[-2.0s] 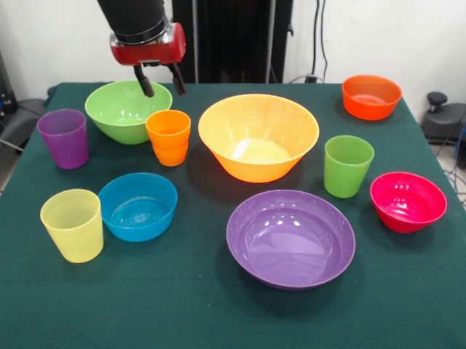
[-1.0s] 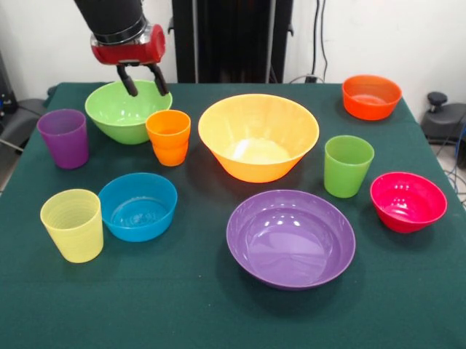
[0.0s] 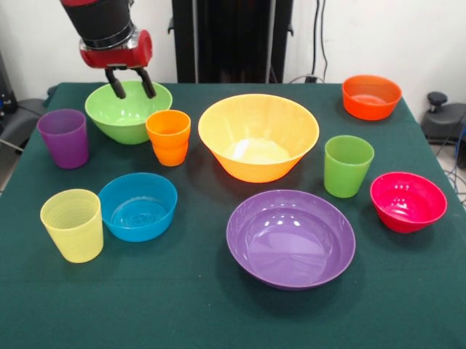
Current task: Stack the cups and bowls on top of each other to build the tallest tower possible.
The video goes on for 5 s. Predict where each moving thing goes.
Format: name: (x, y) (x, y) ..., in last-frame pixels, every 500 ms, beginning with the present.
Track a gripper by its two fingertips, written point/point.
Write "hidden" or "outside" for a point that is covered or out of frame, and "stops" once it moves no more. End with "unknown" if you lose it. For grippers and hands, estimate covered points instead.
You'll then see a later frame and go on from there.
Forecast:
gripper: (151, 98)/(129, 98) (146, 89)/(124, 91) (149, 90)/(126, 96) (155, 92)/(132, 100) (160, 92)/(138, 102) (162, 91)/(140, 102) (158, 90)/(138, 104) (163, 98)/(143, 112) (164, 100)/(144, 114) (162, 104)/(142, 118) (158, 112)/(139, 126)

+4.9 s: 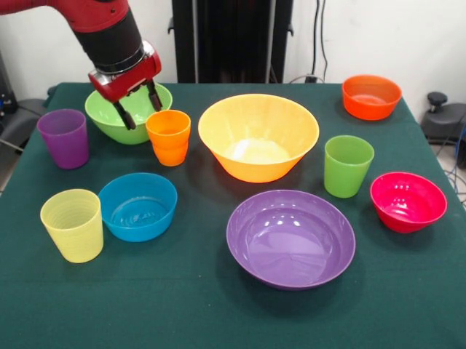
orange cup: (169, 137) (169, 137) (169, 137) (169, 137) (169, 137) (169, 137) (169, 137) (169, 137) (167, 137) (162, 139) (156, 141)
gripper: (160, 110)/(140, 124) (152, 116)/(132, 130) (147, 118)/(127, 131) (146, 118)/(126, 131) (150, 118)/(130, 131) (154, 119)/(134, 132) (154, 118)/(134, 131) (154, 118)/(134, 131) (149, 126)/(130, 139) (145, 133)/(125, 144) (145, 137)/(127, 149)

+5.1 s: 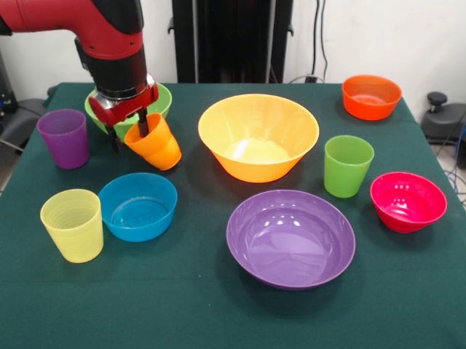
orange cup: (154, 141) (163, 139) (171, 143) (175, 138) (177, 131) (176, 131) (174, 129) (172, 121) (170, 113) (171, 109) (175, 104)
green bowl: (128, 111) (128, 109) (128, 109) (127, 108) (120, 105) stops
gripper: (145, 138)/(127, 149) (154, 139)/(136, 151) (174, 140)/(157, 152) (172, 136)/(155, 148) (167, 140)/(167, 140) (166, 140)/(166, 140) (162, 137)/(162, 137) (161, 126)/(161, 126) (156, 120)/(156, 120) (160, 115)/(160, 115) (163, 112)/(163, 112)

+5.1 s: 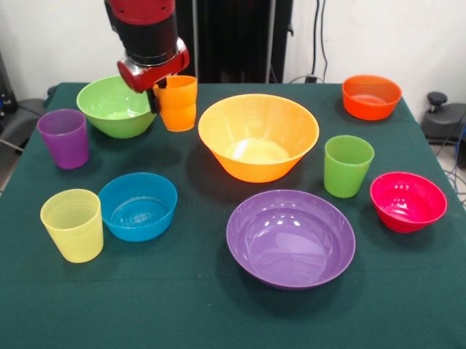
orange cup: (176, 103) (178, 90) (174, 76) (169, 69) (167, 65) (168, 63) (171, 61) (185, 49) (185, 36) (183, 31) (182, 31)
gripper: (164, 110)/(164, 110) (164, 96)/(164, 96) (160, 82)/(160, 82) (155, 75)/(155, 75) (153, 71)/(153, 71) (151, 69)/(151, 69) (156, 67)/(156, 67) (169, 57)/(169, 57) (169, 41)/(169, 41) (166, 36)/(166, 36) (166, 35)/(166, 35)

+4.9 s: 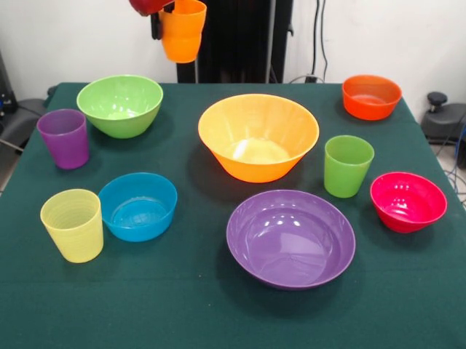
orange cup: (182, 30) (183, 34) (178, 44) (180, 56) (191, 70) (199, 74) (197, 70) (187, 53) (189, 48) (210, 49) (232, 52)
gripper: (165, 35)/(165, 35) (166, 37)/(166, 37) (162, 48)/(162, 48) (160, 56)/(160, 56) (173, 70)/(173, 70) (182, 76)/(182, 76) (181, 72)/(181, 72) (171, 55)/(171, 55) (168, 47)/(168, 47) (186, 48)/(186, 48) (213, 53)/(213, 53)

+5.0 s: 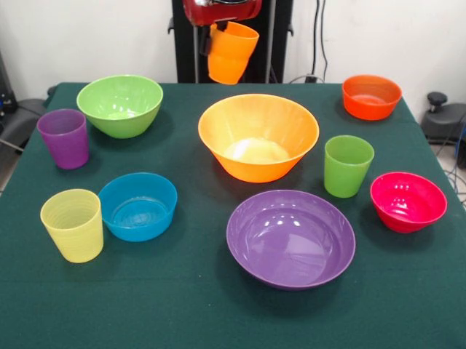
orange cup: (232, 52) (235, 55) (234, 58) (240, 65) (251, 70) (255, 74) (257, 86) (261, 97) (263, 108) (258, 112) (254, 111)
gripper: (214, 53)/(214, 53) (217, 55)/(217, 55) (216, 59)/(216, 59) (221, 66)/(221, 66) (232, 70)/(232, 70) (237, 76)/(237, 76) (240, 89)/(240, 89) (244, 99)/(244, 99) (246, 109)/(246, 109) (242, 113)/(242, 113) (238, 112)/(238, 112)

